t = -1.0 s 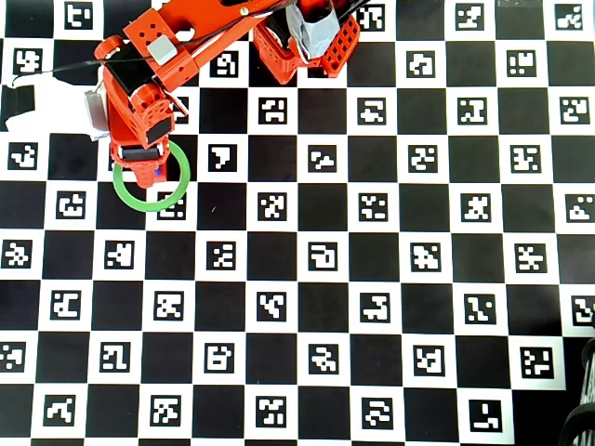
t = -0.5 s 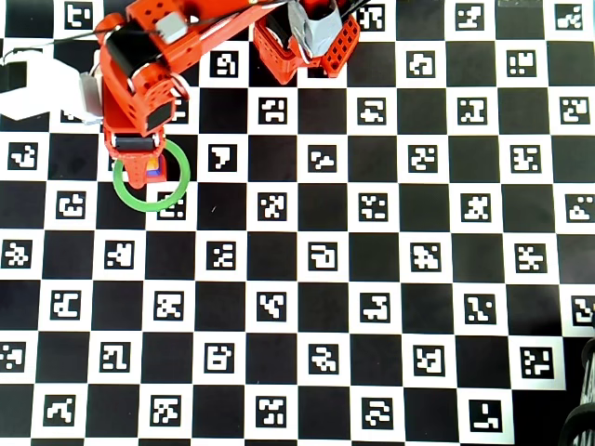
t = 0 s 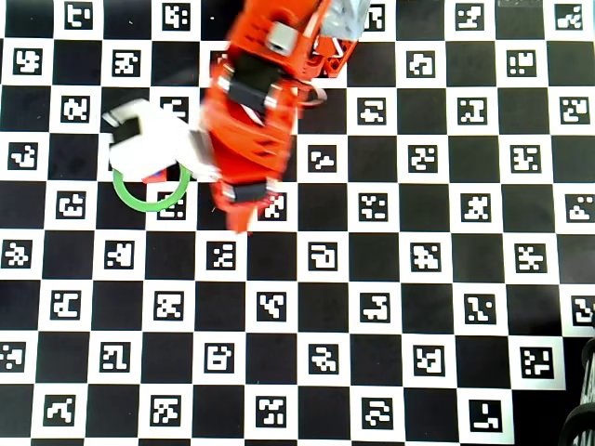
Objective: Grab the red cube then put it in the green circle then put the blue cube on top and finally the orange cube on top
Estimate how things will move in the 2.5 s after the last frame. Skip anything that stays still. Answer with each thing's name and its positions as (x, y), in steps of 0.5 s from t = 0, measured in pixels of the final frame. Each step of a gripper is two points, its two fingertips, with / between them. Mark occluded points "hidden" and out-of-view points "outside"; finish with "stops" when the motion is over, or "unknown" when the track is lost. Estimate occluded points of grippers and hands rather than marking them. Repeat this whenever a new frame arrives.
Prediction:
red robot gripper: (239, 221)/(240, 232) (303, 209)/(311, 213) (304, 191)/(313, 192) (300, 181)/(308, 182) (299, 174)/(307, 175) (298, 168)/(306, 168)

